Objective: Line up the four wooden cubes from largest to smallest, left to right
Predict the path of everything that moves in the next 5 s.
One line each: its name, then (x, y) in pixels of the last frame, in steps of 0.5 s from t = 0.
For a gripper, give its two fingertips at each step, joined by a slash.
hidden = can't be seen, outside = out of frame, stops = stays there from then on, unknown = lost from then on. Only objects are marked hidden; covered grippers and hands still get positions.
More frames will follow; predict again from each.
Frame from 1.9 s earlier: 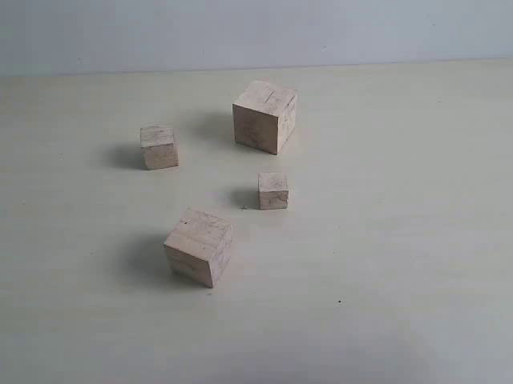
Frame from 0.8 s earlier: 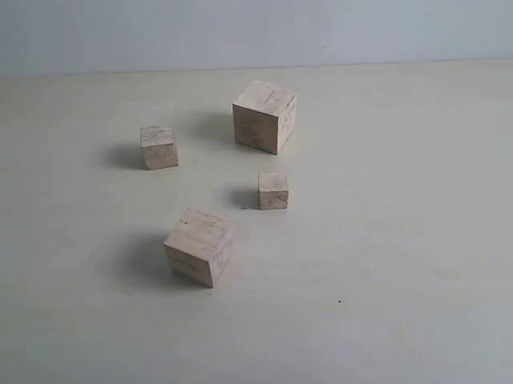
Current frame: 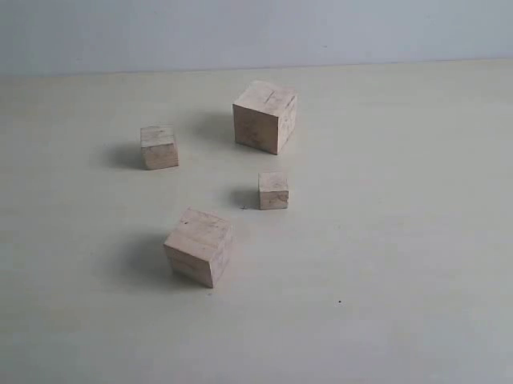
largest wooden cube: (265, 117) (265, 117) (265, 117) (265, 117) (265, 117) (265, 117) (265, 117) (265, 117) (255, 102) (181, 113) (135, 145)
robot's right gripper: outside (443, 8)/(443, 8) (387, 59)/(388, 59) (336, 54)/(373, 44) (285, 53)/(314, 25) (252, 90)/(275, 57) (249, 111)/(273, 79) (255, 122)/(276, 95) (248, 115)/(270, 90) (194, 94)/(207, 57) (117, 170)/(114, 116)

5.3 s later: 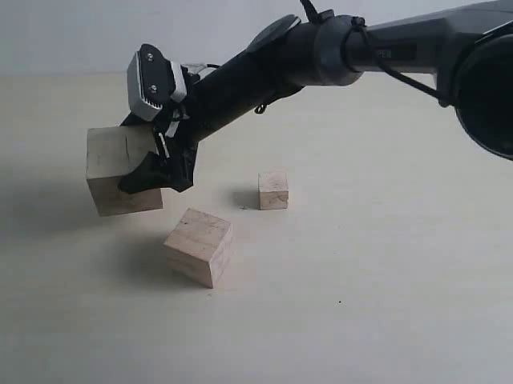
largest wooden cube: (125, 170) (134, 179) (141, 180) (143, 182) stops
robot's right gripper: (121, 186)/(121, 134) (130, 196)/(135, 149) (134, 194)/(143, 148) (139, 200)/(150, 157) (135, 203)/(152, 158) (131, 153)/(153, 107) (157, 69)/(159, 67) (196, 130)/(196, 129) (210, 205)/(227, 184) (177, 235)/(204, 177) (186, 273)/(221, 214)

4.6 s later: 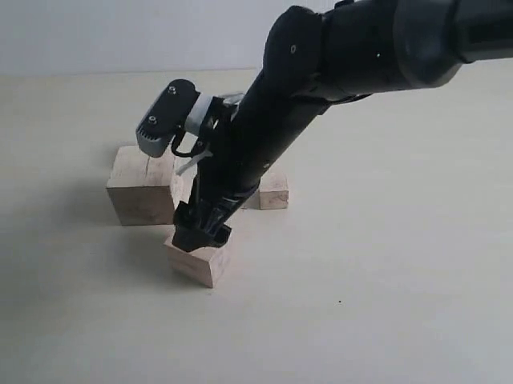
second-largest wooden cube: (199, 247) (199, 247) (208, 223) (210, 203) (212, 184) (213, 164) (209, 177) (200, 186) stops
robot's right gripper: (178, 246)/(208, 186) (190, 275)/(223, 217) (202, 249)/(225, 209) (271, 95)/(298, 69) (237, 126)/(250, 96) (217, 180)/(222, 147) (214, 196)/(219, 164) (202, 206)/(207, 174) (201, 205)/(207, 173) (207, 198)/(219, 151) (184, 91)/(232, 66)

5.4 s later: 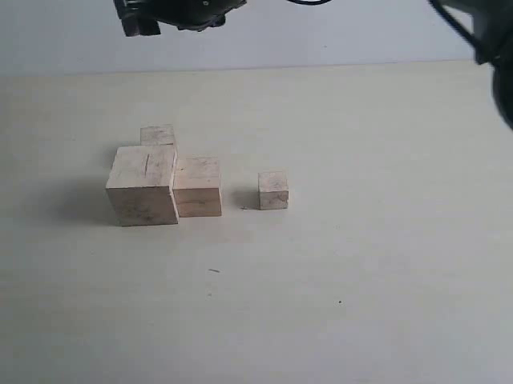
second-smallest wooden cube: (159, 147) (159, 147) (159, 147) (159, 147) (159, 147) (159, 147) (157, 93) (207, 62) (257, 70) (256, 126) (257, 154)
robot's right gripper: (127, 27)/(177, 23) (134, 85)/(181, 80) (118, 103)/(167, 100) (134, 128)/(180, 124) (133, 135)/(179, 132) (137, 136)/(175, 134) (119, 73)/(161, 68) (182, 14)/(217, 3) (231, 69)/(249, 49) (239, 117)/(253, 93) (249, 170)/(262, 150)

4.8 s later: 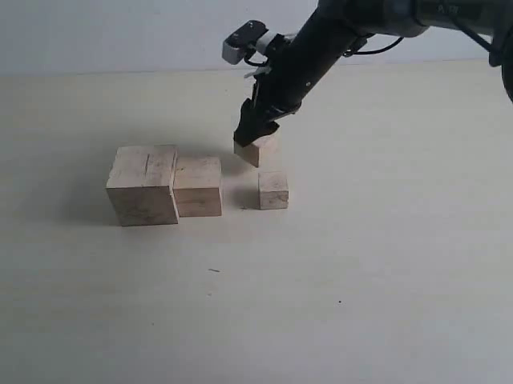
second-smallest wooden cube: (256, 144) (257, 169) (253, 176) (247, 177) (244, 177) (244, 183) stops
smallest wooden cube: (273, 190) (280, 206) stops
robot's right gripper: (238, 140)/(256, 121) (249, 179)/(251, 156) (246, 185)/(244, 160) (238, 182)/(237, 157) (237, 181)/(237, 157) (237, 189)/(237, 165) (231, 192)/(230, 168) (238, 166)/(241, 137) (264, 155)/(282, 130) (259, 170)/(280, 147) (248, 168)/(269, 147)

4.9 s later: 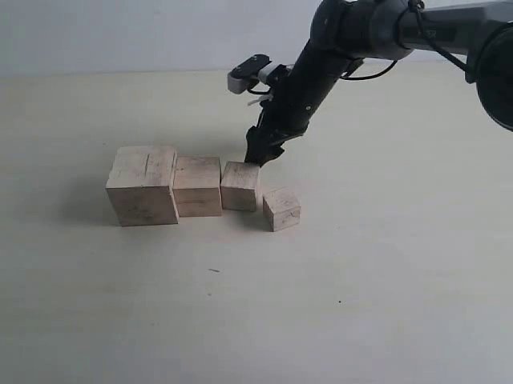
robot's right gripper: (250, 168)/(271, 147) (241, 167)/(261, 147) (261, 153)/(279, 130) (277, 166)/(302, 147) (269, 177)/(293, 161) (265, 174)/(289, 157) (259, 173)/(283, 156) (261, 150)/(287, 134) (284, 102)/(285, 102) (282, 196)/(285, 195) (257, 210)/(314, 195)

